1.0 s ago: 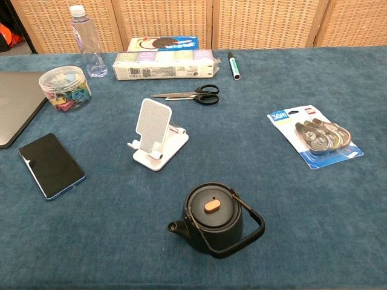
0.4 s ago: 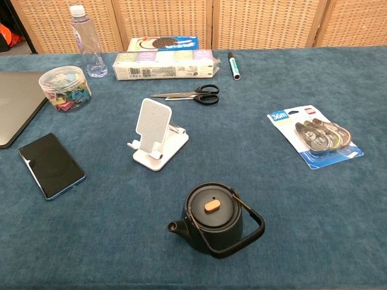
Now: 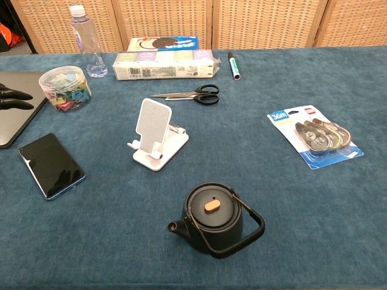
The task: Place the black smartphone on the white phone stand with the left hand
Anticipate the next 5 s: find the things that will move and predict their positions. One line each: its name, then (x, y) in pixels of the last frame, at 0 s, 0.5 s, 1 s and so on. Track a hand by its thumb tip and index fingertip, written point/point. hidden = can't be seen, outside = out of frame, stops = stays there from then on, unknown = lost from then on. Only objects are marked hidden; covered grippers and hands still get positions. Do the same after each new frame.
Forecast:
black smartphone: (51, 166) (51, 166) (51, 166) (51, 166) (42, 170) (42, 133) (67, 74) (119, 65) (142, 66) (150, 82) (151, 81)
left robot hand: (0, 148)/(33, 107) (0, 169)/(60, 126) (8, 185)/(76, 143) (20, 190)/(84, 157) (22, 189)/(72, 164) (27, 151)/(67, 128) (51, 82)/(94, 65) (100, 69)/(146, 68) (124, 70)/(168, 80) (132, 83)/(175, 104) (132, 83)/(174, 106)

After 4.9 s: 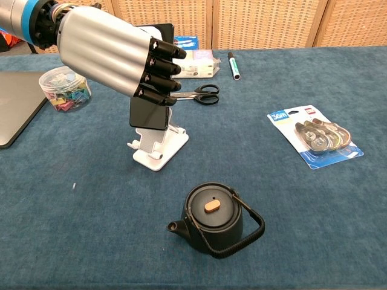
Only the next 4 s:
black smartphone: (152, 77) (150, 88) (150, 93) (152, 99) (154, 99) (154, 99) (156, 105) stops
left robot hand: (133, 80)/(175, 102) (131, 90)/(172, 114) (131, 94)/(171, 119) (133, 99)/(171, 127) (133, 97)/(173, 128) (132, 97)/(173, 127) (131, 94)/(185, 127) (102, 52)/(165, 45) outside

